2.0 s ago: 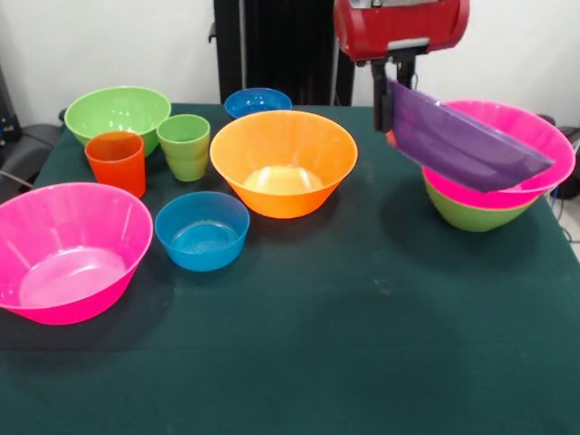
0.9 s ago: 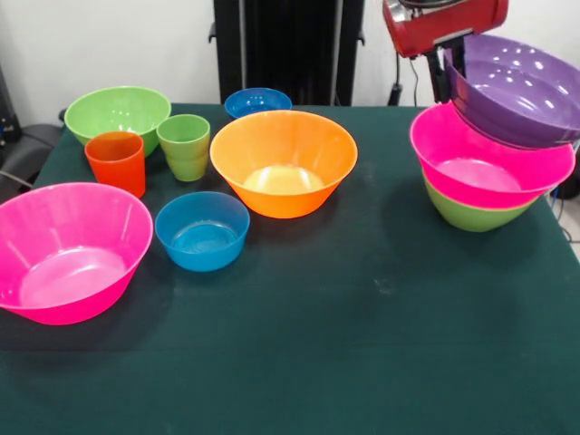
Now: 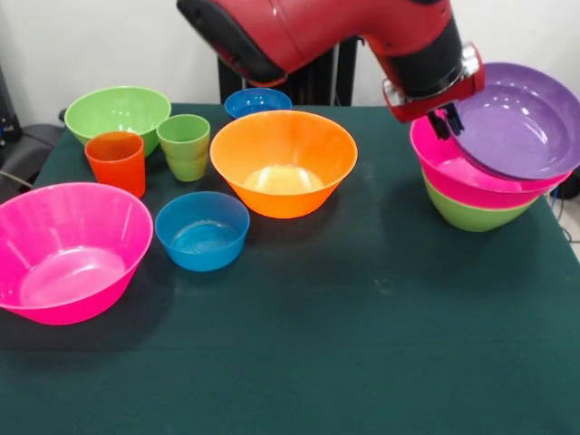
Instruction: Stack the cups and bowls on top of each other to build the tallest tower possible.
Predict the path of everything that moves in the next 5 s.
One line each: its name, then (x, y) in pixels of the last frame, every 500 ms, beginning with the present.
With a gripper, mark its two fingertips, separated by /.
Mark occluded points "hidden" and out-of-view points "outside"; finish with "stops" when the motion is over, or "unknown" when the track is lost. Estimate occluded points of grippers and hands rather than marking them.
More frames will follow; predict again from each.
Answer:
purple shallow bowl: (517, 121) (500, 133) (483, 145) (486, 147) (488, 149) (481, 160) stops
gripper: (456, 133)/(456, 133) (444, 146)/(444, 146) (452, 142)/(430, 152) (461, 140)/(432, 153) (462, 140)/(432, 152) (459, 127)/(427, 141) (449, 72)/(411, 87) (444, 20)/(402, 33) (447, 22)/(447, 22) (487, 46)/(487, 46) (510, 101)/(510, 101)

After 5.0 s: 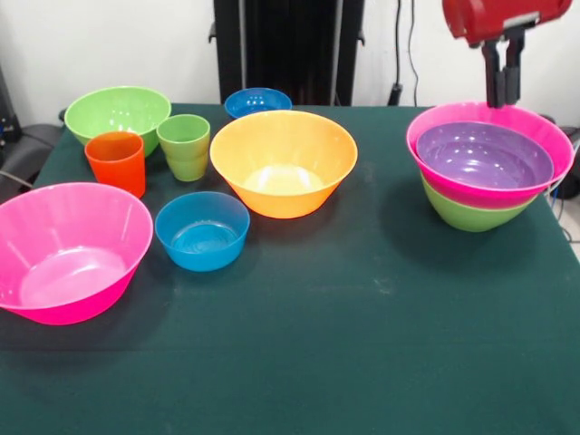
gripper: (510, 101)/(510, 101) (474, 128)/(474, 128) (443, 128)/(443, 128) (425, 135)/(425, 135) (432, 156)/(432, 156) (443, 150)/(443, 150) (450, 135)/(450, 135) (451, 150)/(451, 150) (458, 177)/(458, 177) (456, 199)/(456, 199) (449, 199)/(449, 199)

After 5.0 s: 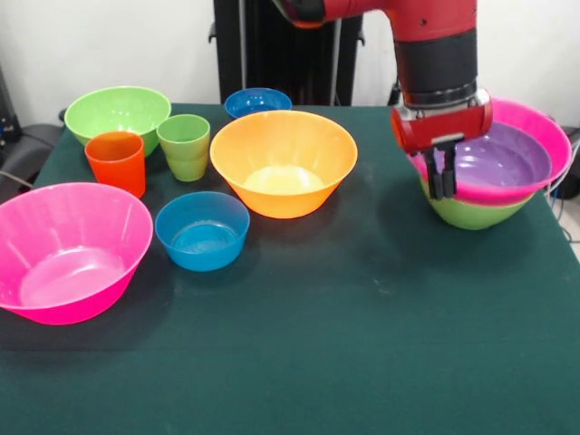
gripper: (449, 199)/(449, 199) (426, 132)/(426, 132) (415, 69)/(415, 69) (420, 45)/(420, 45) (430, 55)/(430, 55) (441, 82)/(441, 82) (449, 111)/(449, 111) (445, 136)/(445, 136) (432, 152)/(432, 152) (438, 153)/(438, 153) (452, 138)/(452, 138)

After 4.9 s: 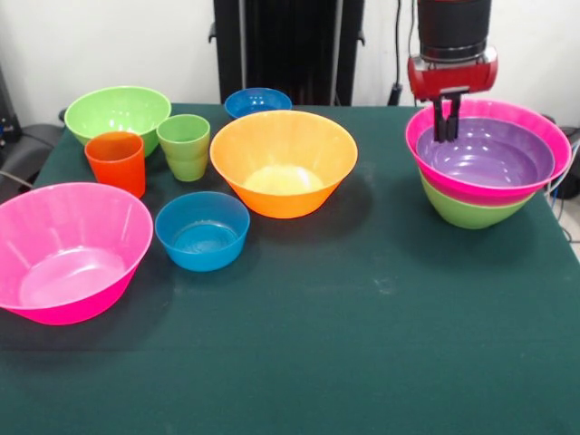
gripper: (450, 142)/(450, 142) (459, 126)/(459, 126) (455, 132)/(455, 132) (429, 115)/(429, 115) (371, 61)/(371, 61) (370, 45)/(370, 45) (364, 58)/(364, 58) (370, 78)/(329, 77) (361, 93)/(320, 92) (341, 111)/(300, 112) (310, 131)/(269, 131)

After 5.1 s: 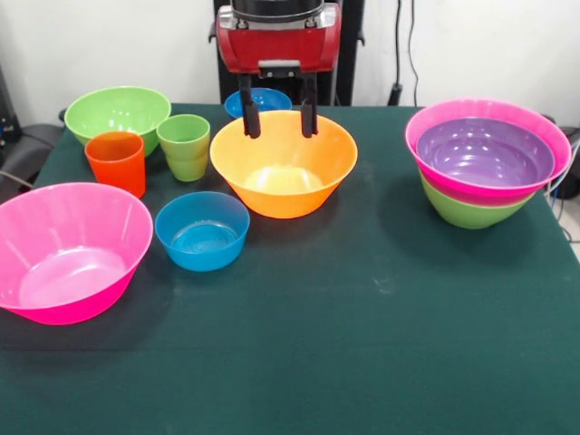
gripper: (310, 131)/(268, 131) (311, 150)/(267, 151) (322, 187)/(276, 192) (300, 243)/(253, 250) (273, 247)/(226, 252) (216, 217)/(168, 220) (143, 176)/(94, 173) (126, 165)/(81, 159) (164, 157)/(125, 150) (203, 165)/(169, 155) (216, 198)/(182, 189)

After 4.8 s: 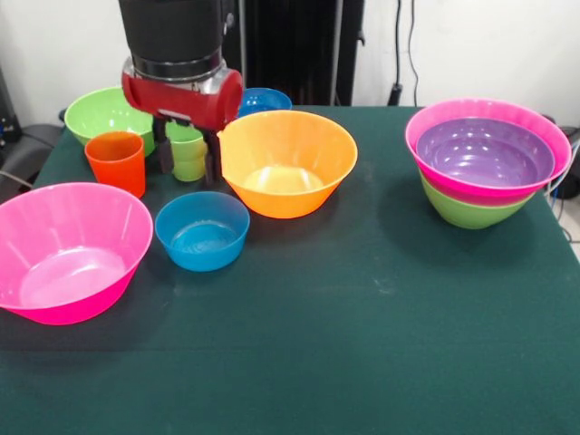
small light blue bowl: (202, 231) (202, 231) (202, 231) (202, 231) (203, 230) (209, 224) (218, 221) (213, 222) (200, 226) stops
gripper: (212, 184)/(178, 174) (218, 209)/(185, 200) (230, 228)/(197, 220) (254, 234)/(224, 226) (273, 233)/(244, 226) (282, 244)/(254, 238) (288, 251)/(261, 245) (289, 251)/(262, 245) (262, 234)/(233, 227) (235, 197)/(205, 189) (232, 199)/(202, 191)

